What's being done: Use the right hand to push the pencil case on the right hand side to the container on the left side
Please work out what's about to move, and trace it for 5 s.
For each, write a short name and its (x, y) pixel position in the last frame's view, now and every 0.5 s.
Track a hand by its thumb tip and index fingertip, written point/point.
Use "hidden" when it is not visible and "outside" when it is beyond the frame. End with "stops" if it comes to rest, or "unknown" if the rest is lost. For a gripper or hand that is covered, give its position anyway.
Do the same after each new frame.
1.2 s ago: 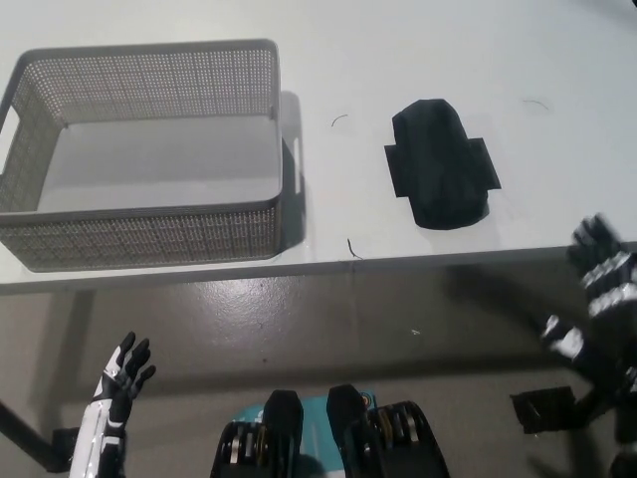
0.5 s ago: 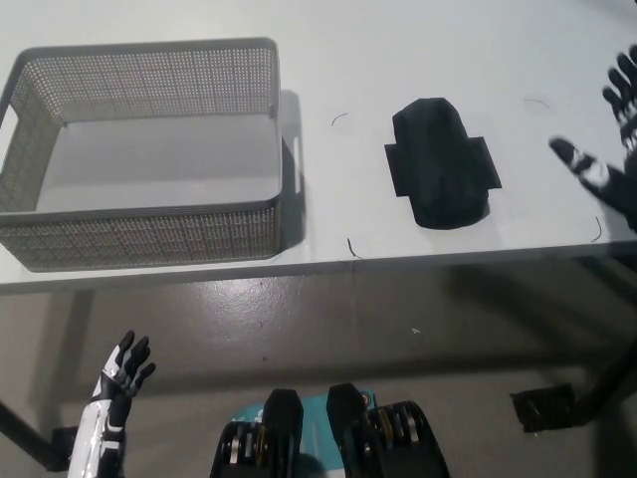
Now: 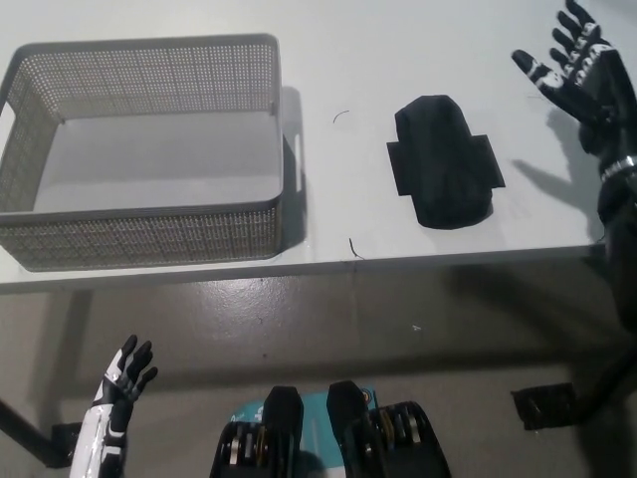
black pencil case: (441, 162) (441, 162) (441, 162) (441, 162) (424, 166) (380, 174) (340, 181) (310, 186) (309, 186) (333, 174) (346, 174)
right robot hand: (514, 54)/(569, 0) (472, 55)/(522, 13) (448, 99)/(494, 65) (435, 129)/(480, 96) (411, 142)/(454, 110) (367, 149)/(411, 117) (325, 156)/(367, 123) (289, 161)/(327, 129) (284, 159)/(324, 129) (321, 108)/(368, 58) (357, 82)/(415, 7)

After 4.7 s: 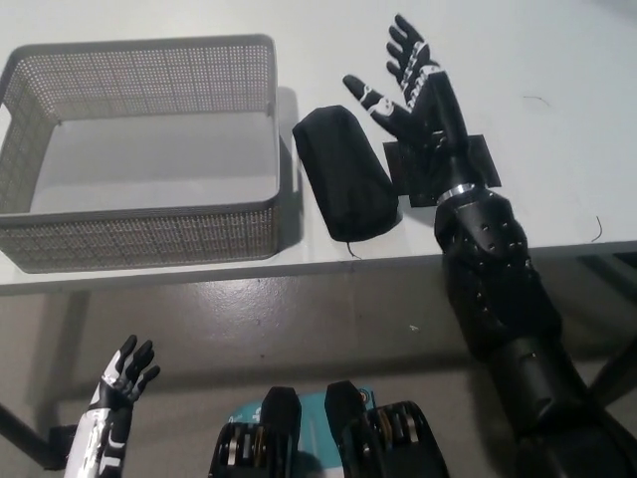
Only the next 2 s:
left robot hand: (123, 401)/(134, 336) (121, 397)/(133, 331) (120, 395)/(132, 329) (108, 388)/(122, 319) (102, 388)/(117, 318)
right robot hand: (344, 79)/(397, 15) (368, 85)/(430, 1) (471, 190)/(547, 87) (552, 349)/(623, 224) (524, 367)/(587, 273)

